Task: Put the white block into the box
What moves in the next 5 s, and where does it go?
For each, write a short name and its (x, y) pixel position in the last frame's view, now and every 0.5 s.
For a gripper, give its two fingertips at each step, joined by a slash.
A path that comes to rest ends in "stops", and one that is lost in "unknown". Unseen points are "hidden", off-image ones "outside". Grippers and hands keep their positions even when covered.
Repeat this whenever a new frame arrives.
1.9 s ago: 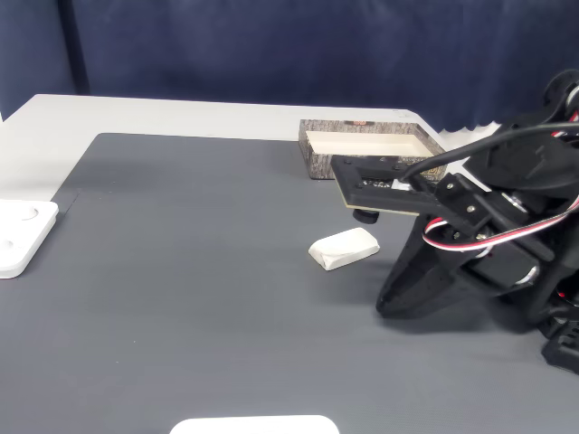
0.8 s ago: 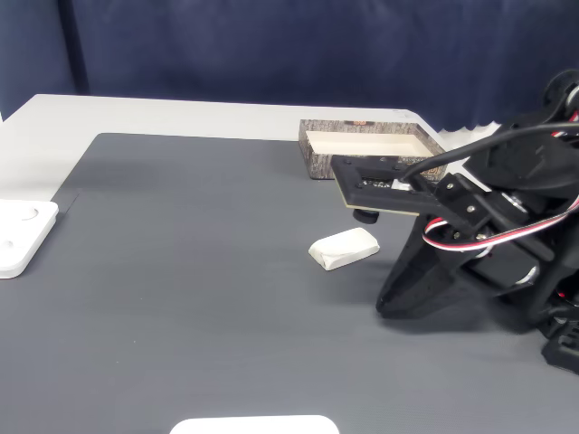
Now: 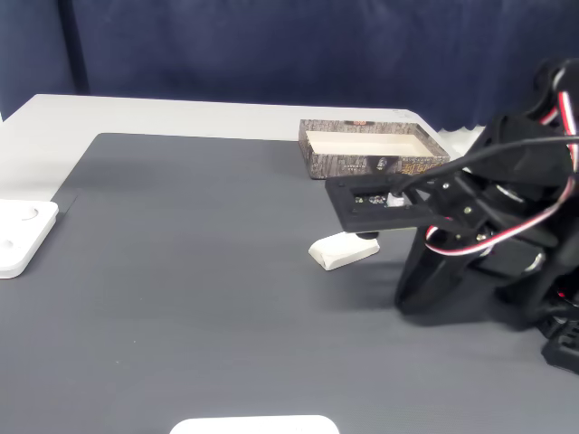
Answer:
gripper: (442, 327)/(441, 326) (407, 261)/(407, 261) (404, 244)/(404, 244) (384, 244)/(383, 243) (372, 241)/(372, 240) (371, 243)/(371, 238) (375, 248)/(373, 229) (365, 243)/(356, 217) (350, 249)/(342, 218) (343, 242)/(341, 211) (347, 251)/(343, 223)

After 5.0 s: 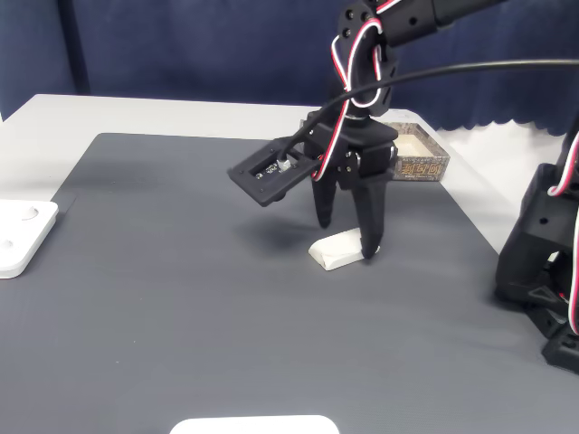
white block: (344, 249) (344, 249) (337, 246) (347, 234) (356, 221) (354, 162) (368, 114) (373, 133) (369, 149) (363, 150) (361, 150)
gripper: (347, 251)/(343, 223) (349, 258)/(345, 230) (349, 262)/(344, 241) (349, 263)/(345, 251) (370, 247)/(365, 235) (371, 181)/(368, 171) (364, 123)/(372, 118) (369, 150)/(379, 147) (363, 154)/(373, 151) (355, 159)/(365, 157) (353, 161)/(366, 158)

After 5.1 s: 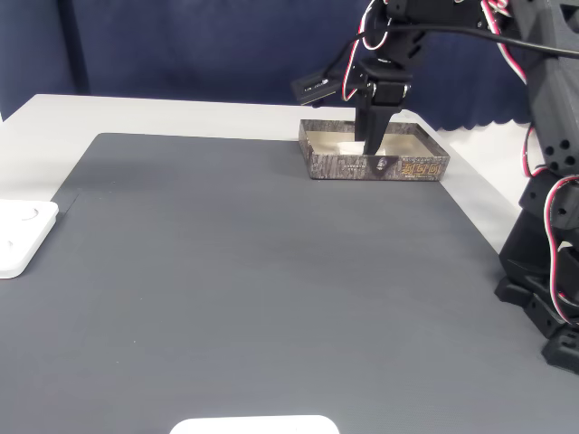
gripper: (352, 160)/(368, 156) (348, 147)/(374, 141) (363, 96)/(385, 90) (373, 113)/(373, 113) (433, 223)/(432, 223) (455, 303)/(454, 303) (435, 318)/(435, 318) (402, 328)/(402, 327) (412, 329)/(412, 328) (420, 330)/(420, 330) (420, 330)/(420, 330)

